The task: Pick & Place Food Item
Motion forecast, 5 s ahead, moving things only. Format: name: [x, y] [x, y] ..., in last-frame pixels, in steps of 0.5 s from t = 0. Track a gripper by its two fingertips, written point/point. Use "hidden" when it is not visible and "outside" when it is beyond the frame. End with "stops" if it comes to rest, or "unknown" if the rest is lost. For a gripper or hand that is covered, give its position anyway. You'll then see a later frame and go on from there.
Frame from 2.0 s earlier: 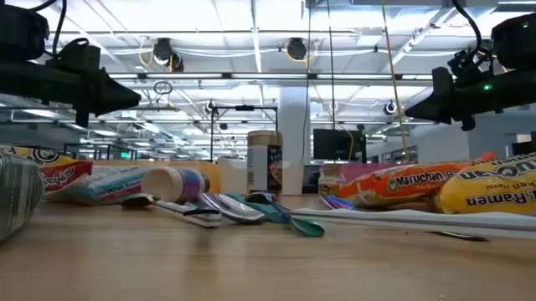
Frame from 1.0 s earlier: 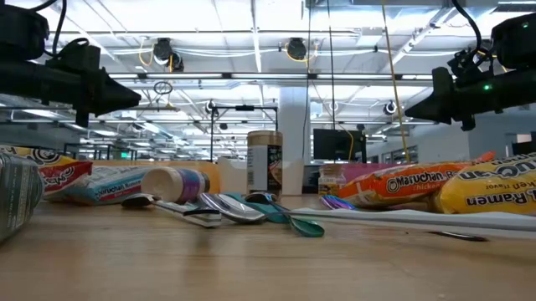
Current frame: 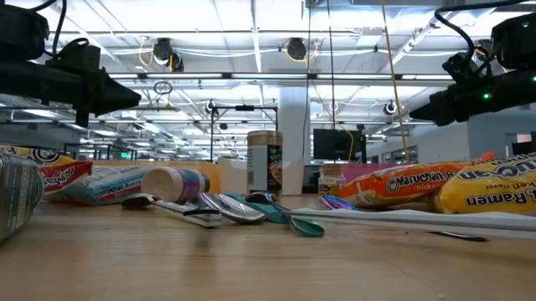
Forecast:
robot's left gripper: [141, 104]/[143, 100] [141, 104]/[143, 100] [140, 85]/[142, 80] [118, 19]/[114, 9] [98, 9]/outside [146, 5]/outside [184, 40]/[189, 19] [202, 55]/[208, 32] [217, 68]/[224, 46] [225, 57]/[229, 32] [201, 21]/outside
robot's right gripper: [411, 123]/[411, 123] [405, 115]/[405, 115] [395, 51]/[396, 51] [325, 16]/[325, 16] [296, 41]/[297, 41] [294, 48]/[294, 49] [290, 43]/[290, 45] [288, 23]/[287, 49] [288, 17]/[286, 48] outside/[282, 26] outside/[282, 19]

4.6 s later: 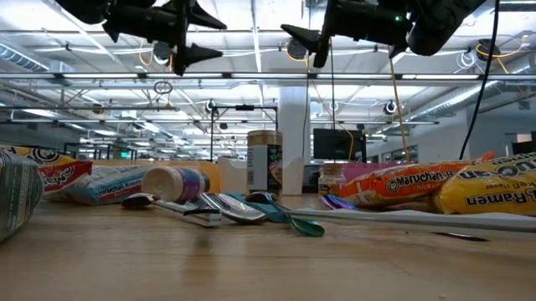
spice jar with tan lid: [265, 166] [265, 166] [265, 166] [265, 166] [265, 166] [265, 166] [265, 166] [265, 166] [263, 150] [261, 131] [260, 111]
robot's left gripper: [222, 50]/[225, 24] [197, 18]/outside [193, 29]/[193, 1] [193, 31]/[193, 2] [199, 36]/[199, 5] [209, 48]/[210, 18] [212, 48]/[212, 17] [212, 48]/[212, 17] [213, 46]/[212, 14] [213, 46]/[212, 15] [213, 50]/[215, 22]
robot's right gripper: outside/[282, 26] outside/[275, 13] outside/[268, 28] [249, 47]/[255, 65] [245, 95]/[252, 105] [257, 121]/[264, 125] [264, 135]/[272, 139] [258, 141]/[269, 146] [254, 146]/[265, 152] [252, 140]/[264, 148] [255, 85]/[264, 97]

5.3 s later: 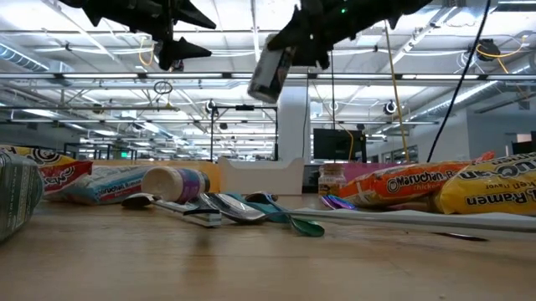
spice jar with tan lid: [272, 69] [316, 64] [341, 72] [332, 96] [329, 106] [350, 121] [346, 136] [342, 151] [339, 160] [337, 168] [337, 170]
robot's left gripper: [212, 54]/[216, 28] [212, 53]/[216, 27] [212, 56]/[217, 32] [211, 57]/[217, 34] [202, 65]/[214, 50] [224, 81]/[235, 62] [232, 77]/[241, 56] [234, 75]/[242, 52] stops
robot's right gripper: [272, 46]/[280, 61] [315, 44]/[326, 53] [337, 55]/[349, 62] [321, 82]/[334, 88] [321, 96]/[333, 100] [339, 108]/[352, 111] [333, 124]/[346, 126] [328, 137]/[341, 139] [326, 149]/[340, 149] [326, 153]/[341, 153] [326, 160]/[343, 161]

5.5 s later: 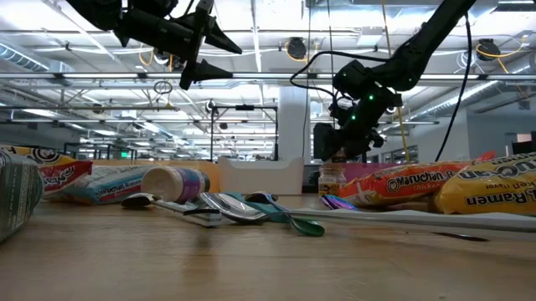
robot's left gripper: [234, 75]/[242, 51] [234, 74]/[242, 50] [235, 73]/[242, 48] [235, 73]/[242, 48] [235, 73]/[242, 47] [198, 70]/[203, 43] [155, 88]/[159, 62] [123, 130]/[135, 113] [142, 143]/[145, 133] [148, 163]/[145, 153] [149, 179]/[143, 171]
robot's right gripper: [327, 161]/[343, 161] [329, 162]/[346, 162] [325, 159]/[343, 160] [325, 140]/[343, 141] [312, 75]/[325, 88] [303, 35]/[310, 59] [302, 57]/[309, 86] [313, 88]/[324, 117] stops

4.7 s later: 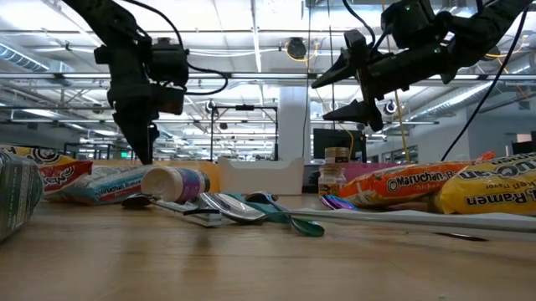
blue ramen packet: [109, 185] [110, 185] [111, 185] [114, 183] [126, 174] [177, 139] [220, 111] [245, 95] [253, 88] stops
robot's left gripper: [150, 169]/[146, 161] [147, 182]/[140, 175] [145, 181]/[141, 177] [143, 179]/[143, 179] [159, 149]/[159, 149] [194, 107]/[194, 107] [228, 80]/[228, 80] [251, 61]/[251, 61] [254, 58]/[254, 58] stops
robot's right gripper: [313, 87]/[323, 116] [313, 88]/[324, 117] [314, 92]/[325, 118] [314, 93]/[325, 119] [315, 97]/[327, 121] [316, 97]/[327, 121] [305, 59]/[314, 83] [296, 53]/[308, 75] [268, 40]/[279, 66] [264, 50]/[272, 69] [267, 57]/[270, 63]

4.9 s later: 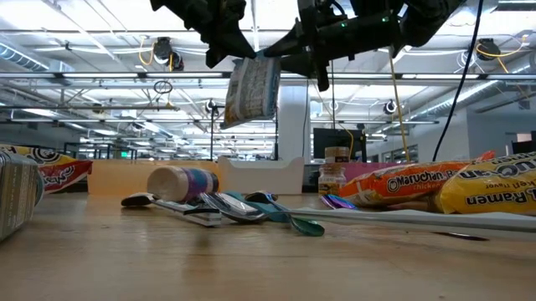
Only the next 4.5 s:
blue ramen packet: [252, 89] [255, 89] [258, 94] [257, 88] [258, 83] [256, 78] [260, 79] [261, 77] [259, 79] [250, 82]
spice bottle with purple label: [182, 185] [171, 185] [180, 185] [174, 185] [178, 185] [178, 185] [173, 185] [179, 185] [172, 185] [180, 185]
robot's left gripper: [254, 57]/[254, 57] [254, 58]/[254, 56] [256, 53]/[257, 42] [257, 37]/[255, 19] [260, 60]/[260, 45] [260, 62]/[260, 49] [261, 56]/[261, 52] [261, 54]/[261, 53] [259, 56]/[259, 56] [251, 61]/[251, 61]
robot's right gripper: [267, 56]/[270, 64] [269, 60]/[269, 60] [267, 62]/[267, 62] [267, 54]/[267, 54] [267, 49]/[267, 49] [266, 42]/[266, 42] [266, 43]/[266, 43] [266, 43]/[266, 43] [266, 37]/[267, 51] [276, 27]/[278, 50]

